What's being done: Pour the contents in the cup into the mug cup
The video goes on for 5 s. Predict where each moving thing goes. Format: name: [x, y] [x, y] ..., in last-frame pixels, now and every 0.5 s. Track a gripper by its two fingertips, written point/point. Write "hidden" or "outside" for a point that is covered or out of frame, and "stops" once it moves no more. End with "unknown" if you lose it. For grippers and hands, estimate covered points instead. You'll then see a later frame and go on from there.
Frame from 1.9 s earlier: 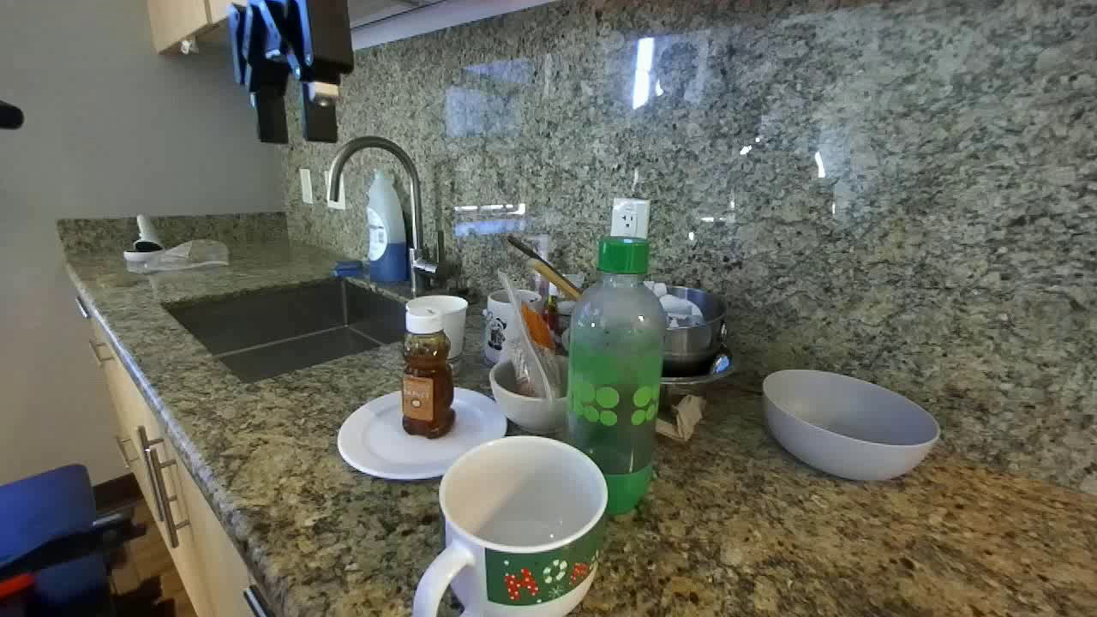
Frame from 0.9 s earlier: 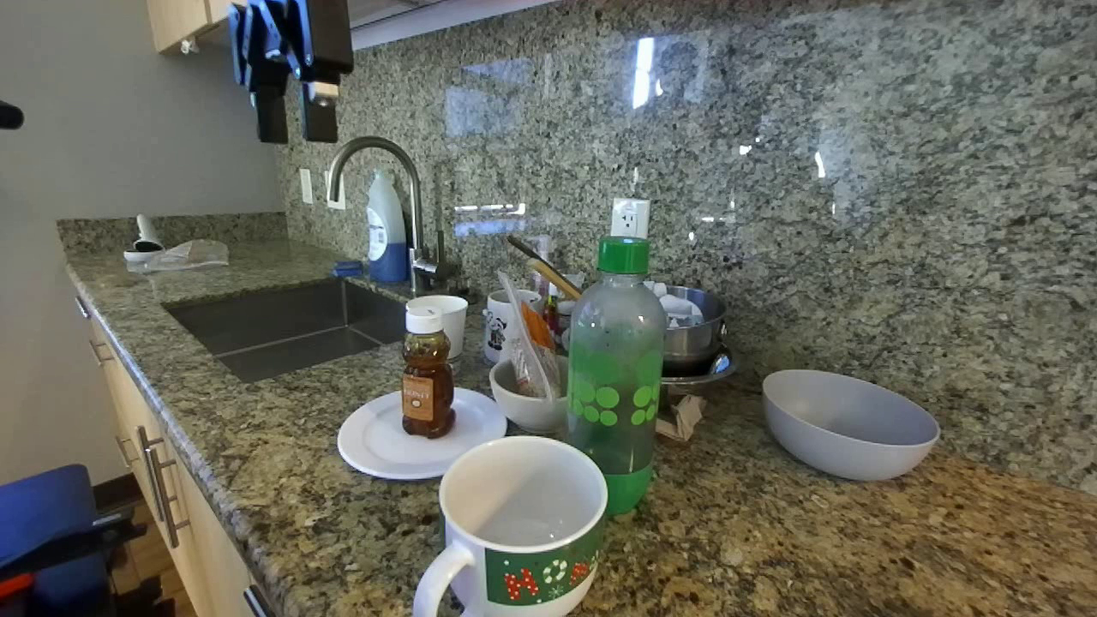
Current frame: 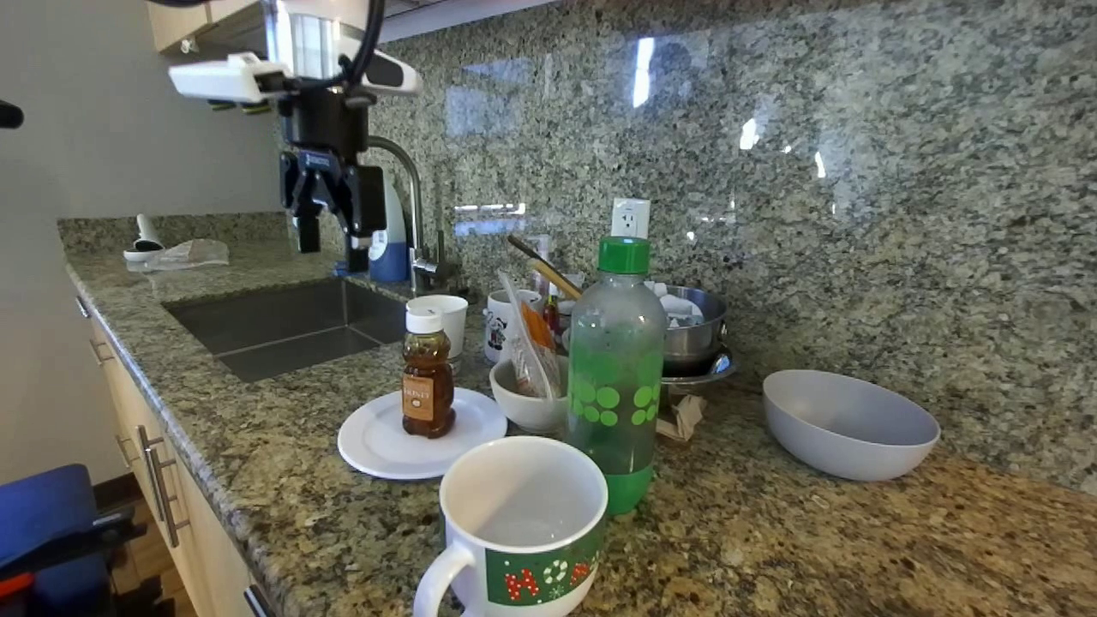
white paper cup with green stripe: [439, 336] [439, 336] [439, 336] [442, 336] [444, 336] [444, 336] [444, 336] [444, 334] [443, 327] [442, 320] [442, 282]
gripper: [358, 271]/[313, 252] [384, 299]/[340, 279] [404, 319]/[362, 300] [430, 313]/[389, 294] [442, 307]/[402, 288] [454, 314]/[417, 296] [470, 321]/[438, 304] [468, 336]/[444, 321] [462, 335]/[454, 330] [459, 322]/[458, 322] [456, 279]/[456, 278]

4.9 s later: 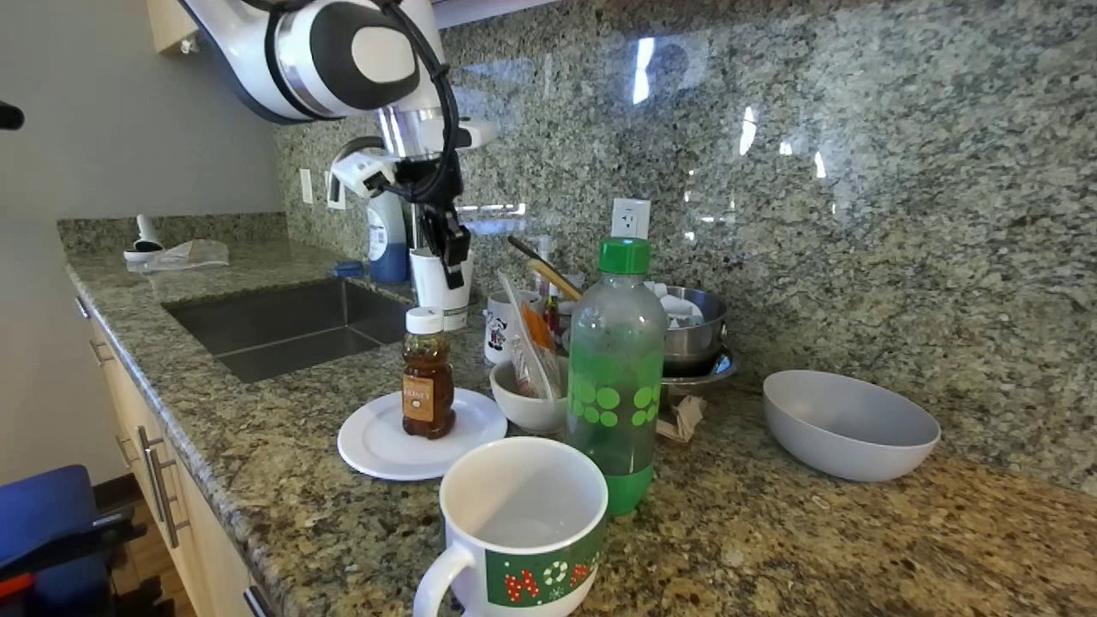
white paper cup with green stripe: [442, 288] [445, 244] [457, 232] [465, 230] [459, 239] [448, 239] [496, 244] [552, 293] [573, 387] [557, 481] [515, 523]
gripper: [456, 284]/[456, 284] [458, 233]/[458, 233] [470, 204]/[469, 204] [472, 224]/[472, 224] [456, 229]/[457, 228] [449, 229]/[450, 229] [492, 230]/[492, 229] [552, 259]/[553, 259] [573, 357]/[574, 356] [546, 447]/[548, 446] [489, 485]/[490, 484]

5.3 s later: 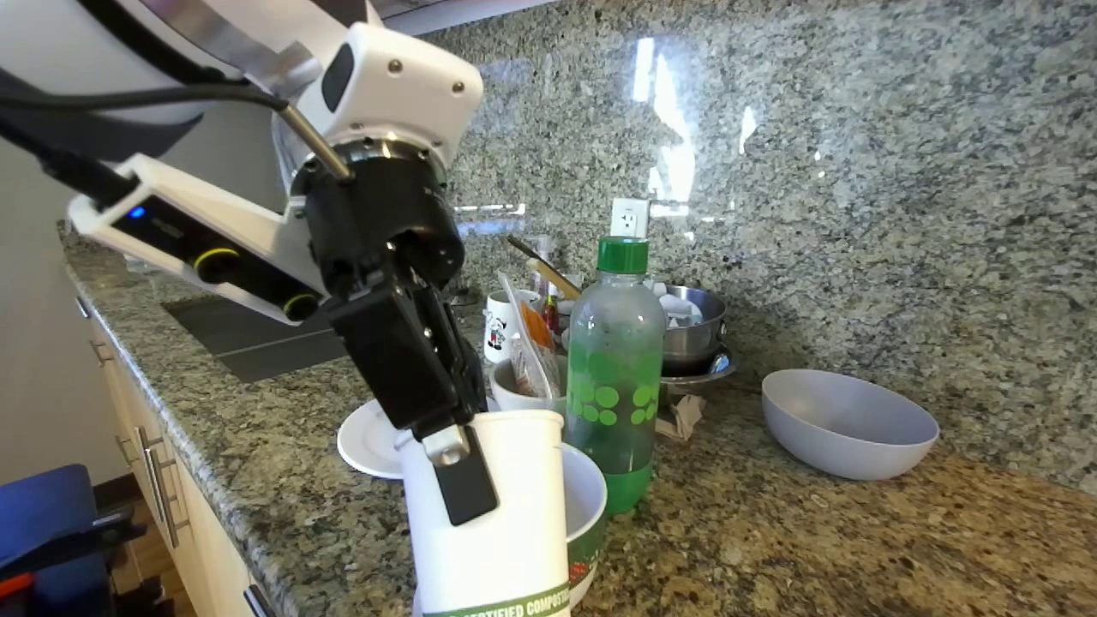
white paper cup with green stripe: [490, 547] [510, 546] [534, 542] [579, 516] [624, 490] [631, 489] [638, 489] [633, 483] [632, 455] [646, 408] [642, 376]
gripper: [474, 511]/[476, 511] [496, 509]/[497, 509] [516, 505]/[517, 506] [583, 475]/[583, 476] [605, 441]/[605, 444] [604, 434]/[604, 437] [619, 431]/[619, 434] [611, 431]/[611, 434] [608, 405]/[608, 408] [622, 354]/[622, 358] [612, 330]/[613, 334]

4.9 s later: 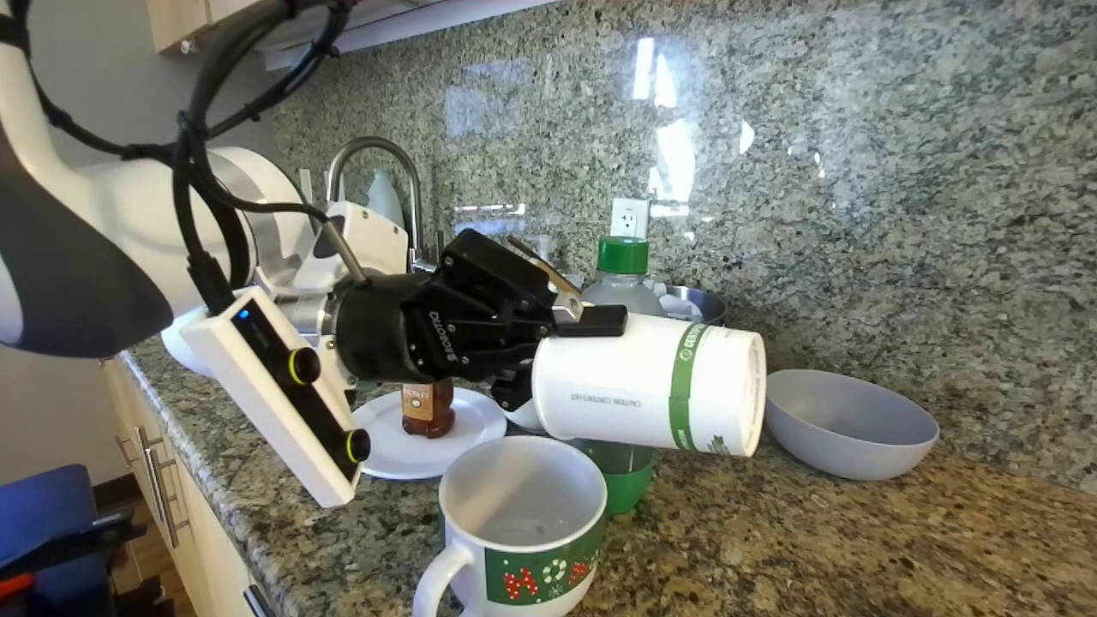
white paper cup with green stripe: [648, 384] [628, 358] [616, 343] [612, 342] [612, 343] [629, 346] [676, 341] [719, 327] [722, 291] [618, 226] [525, 203]
gripper: [617, 335]/[617, 339] [593, 312]/[594, 316] [580, 297]/[581, 301] [577, 299]/[578, 304] [576, 301]/[577, 305] [582, 301]/[583, 305] [635, 286]/[637, 292] [690, 249]/[691, 255] [677, 205]/[679, 210] [591, 193]/[593, 195] [513, 184]/[515, 184]

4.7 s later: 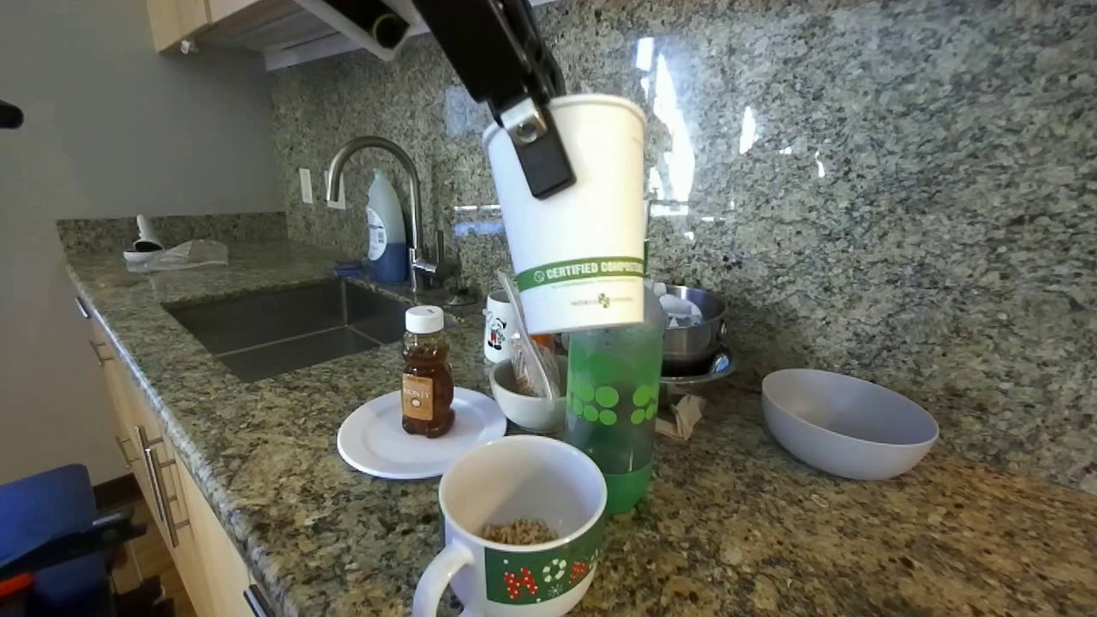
white paper cup with green stripe: [573, 212] [483, 195] [456, 194] [451, 211] [432, 227] [409, 251] [398, 284] [396, 316] [408, 336] [419, 339] [418, 339]
gripper: [557, 191]/[559, 193] [473, 181]/[474, 181] [452, 183]/[453, 183] [450, 194]/[451, 194] [441, 228]/[441, 227] [424, 248]/[424, 247] [410, 286]/[409, 285] [412, 320]/[411, 320] [423, 335]/[423, 334] [437, 337]/[436, 336] [440, 339]/[430, 334]

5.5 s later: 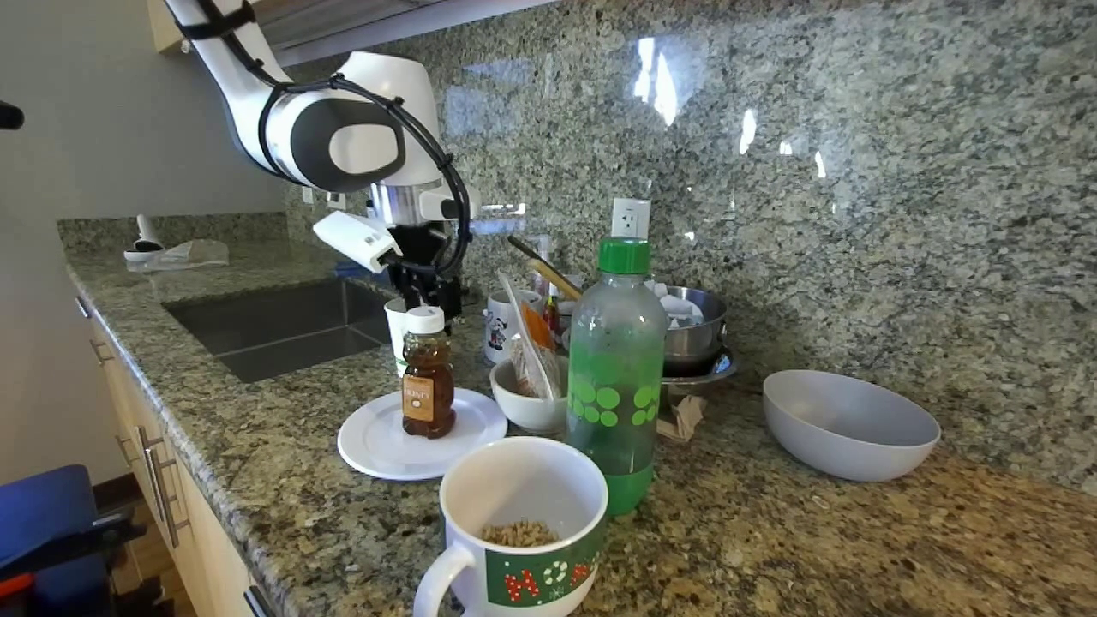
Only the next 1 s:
gripper: [444, 335]/[417, 318] [457, 283]/[422, 260] [456, 222]/[419, 199]

